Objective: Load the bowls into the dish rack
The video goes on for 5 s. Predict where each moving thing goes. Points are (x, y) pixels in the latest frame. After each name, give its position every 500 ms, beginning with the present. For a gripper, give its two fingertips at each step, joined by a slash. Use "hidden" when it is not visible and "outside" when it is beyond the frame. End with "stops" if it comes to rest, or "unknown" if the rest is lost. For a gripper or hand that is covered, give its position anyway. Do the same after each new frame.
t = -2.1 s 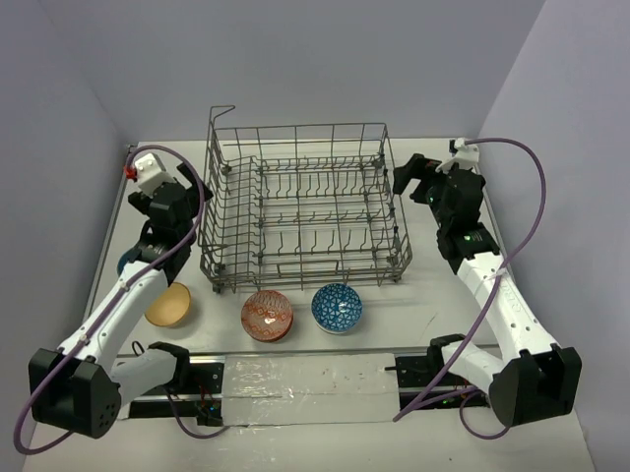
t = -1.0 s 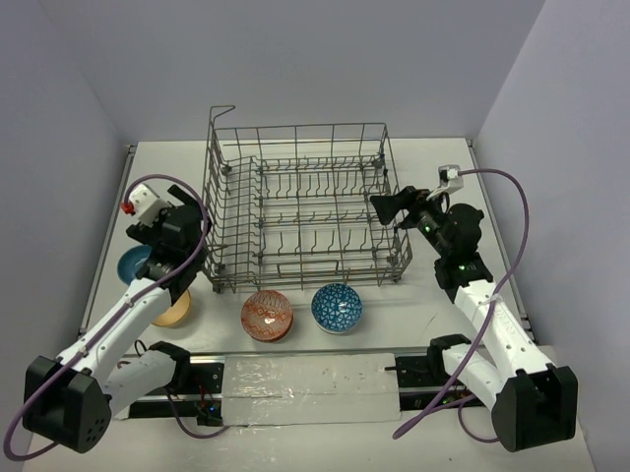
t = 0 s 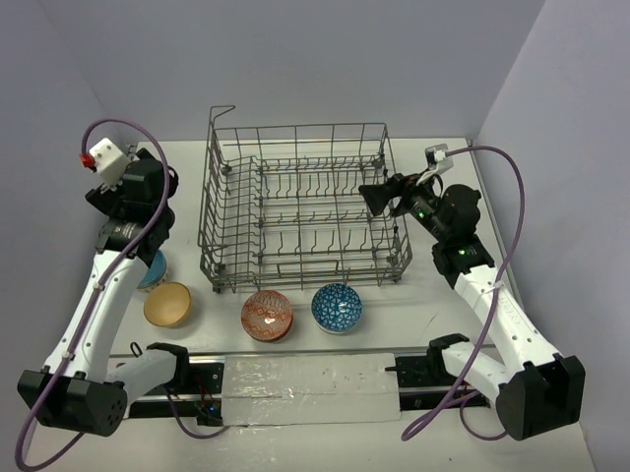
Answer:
robot's left gripper: (120, 202)/(151, 175) (129, 228)/(162, 209) (140, 241)/(170, 225) (147, 249)/(175, 233) (153, 252)/(179, 238) (154, 255)/(175, 243) (157, 257)/(172, 248) (160, 256)/(167, 252) (162, 256)/(164, 255) stops
robot's right gripper: (361, 186)/(387, 179) (365, 187)/(392, 182) (367, 188)/(394, 185) (366, 190)/(393, 188) (365, 192)/(393, 191) stops

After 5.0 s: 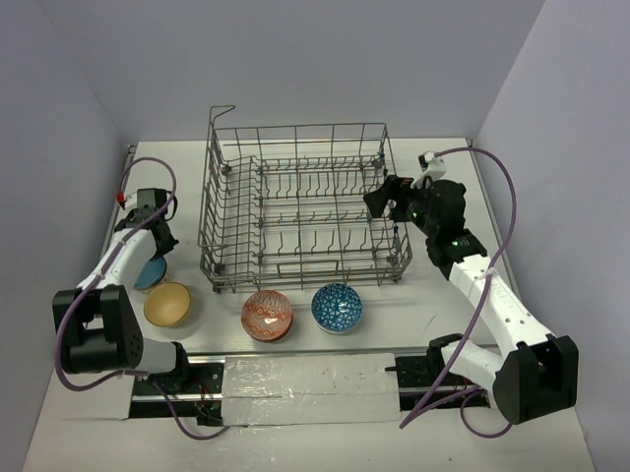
plain blue bowl: (143, 268) (142, 267) (137, 244) hidden (170, 156) (219, 144) (253, 159) (267, 165) (273, 166) (269, 162) (272, 170)
robot's left gripper: (159, 254)/(159, 253) (153, 251)/(154, 251) (154, 226)/(154, 226) (157, 186)/(158, 185) (198, 145)/(199, 145) (248, 137)/(248, 137) (284, 151)/(285, 151) (291, 158)/(292, 157) (296, 146)/(296, 146) (284, 144)/(284, 144) (290, 156)/(290, 155)
robot's right gripper: (365, 195)/(393, 196) (365, 196)/(393, 196) (364, 196)/(391, 197) (364, 197)/(391, 198) (363, 198)/(389, 198) (362, 198)/(389, 198) (362, 198)/(388, 198) (354, 197)/(376, 195) (327, 214)/(345, 206) (318, 229)/(337, 208) (304, 245)/(321, 221)

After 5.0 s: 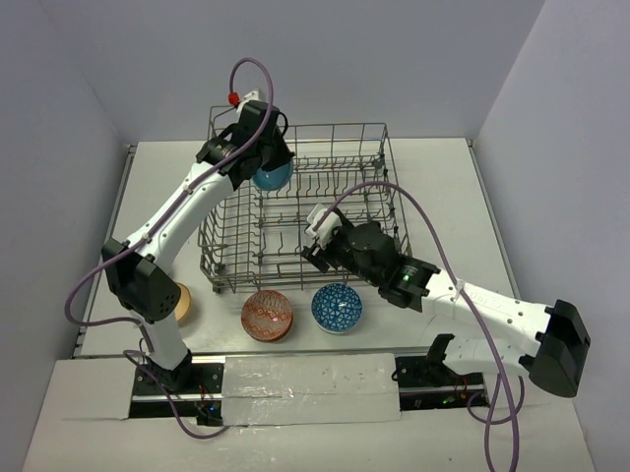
plain blue bowl: (272, 169) (280, 175) (289, 182) (299, 194) stops
robot's left gripper: (289, 155)/(290, 154) (300, 164)/(300, 163) (311, 174)/(312, 174) (319, 188)/(320, 188) (322, 191)/(322, 191) stops
robot's right gripper: (304, 246)/(321, 222) (297, 243)/(312, 219) (293, 244)/(306, 219) (291, 239)/(303, 214) (283, 236)/(295, 211) (284, 236)/(295, 212) (287, 237)/(297, 214) (293, 232)/(300, 216) (298, 226)/(300, 223) (296, 228)/(303, 216) (290, 231)/(299, 214)

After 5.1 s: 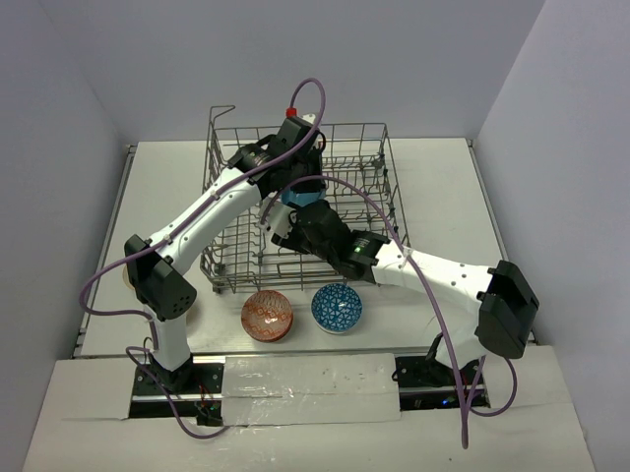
robot's right gripper: (289, 232)/(297, 215) (286, 236)/(294, 218) (281, 238)/(289, 218) (280, 237)/(289, 215) (283, 228)/(293, 205) (287, 220)/(298, 198) (286, 219)/(296, 198) (292, 209)/(300, 196) (297, 204)/(299, 201) (297, 206)/(299, 204) (297, 208)/(298, 206)

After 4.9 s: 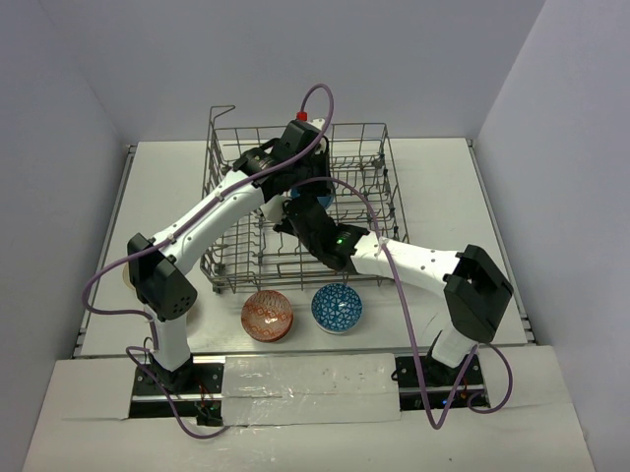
plain blue bowl: (313, 193) (313, 193) (318, 193) (317, 194) (315, 195) (314, 196) (315, 192) hidden (298, 181) (274, 180) (252, 175)
robot's left gripper: (333, 192)/(334, 192) (331, 193)/(335, 192) (328, 192)/(334, 192) (325, 194)/(337, 193) (318, 189)/(334, 188) (299, 161)/(316, 157) (229, 156)/(246, 148) (193, 169)/(211, 158) (180, 186)/(198, 177) (181, 200)/(198, 191) (180, 200)/(198, 192)
robot's right gripper: (297, 208)/(299, 205) (298, 208)/(299, 206) (301, 207)/(302, 206) (301, 210)/(302, 209) (299, 215)/(300, 213) (296, 215)/(297, 213) (297, 203)/(298, 201) (294, 198)/(296, 197) (277, 186)/(279, 185) (254, 176)/(256, 176) (236, 166)/(237, 167)

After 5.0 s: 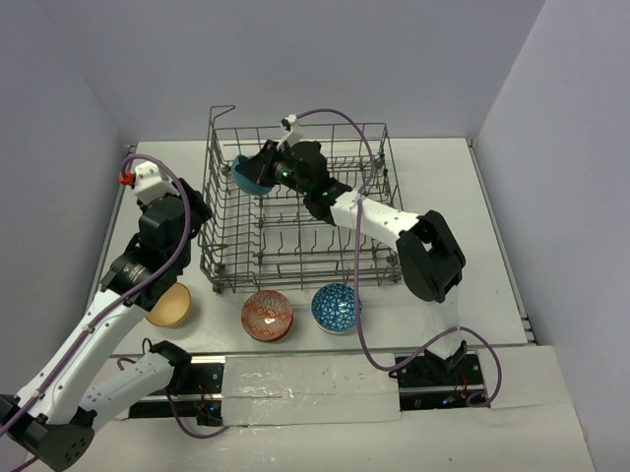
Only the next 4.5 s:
plain blue bowl: (253, 175) (241, 168) (233, 171) (233, 181) (233, 189) (234, 197) stops
robot's left gripper: (180, 200)/(198, 192) (180, 200)/(198, 192) (181, 201)/(199, 192) (182, 201)/(200, 192) (184, 201)/(202, 193) (185, 201)/(203, 193) (186, 201)/(204, 193) (188, 201)/(205, 193) stops
robot's right gripper: (236, 167)/(238, 167) (229, 156)/(230, 157) (224, 160)/(225, 161) (225, 166)/(226, 167) (225, 177)/(226, 178) (225, 184)/(226, 185) (231, 187)/(232, 188) (235, 188)/(236, 189) (240, 189)/(242, 190) (250, 194)/(254, 197)

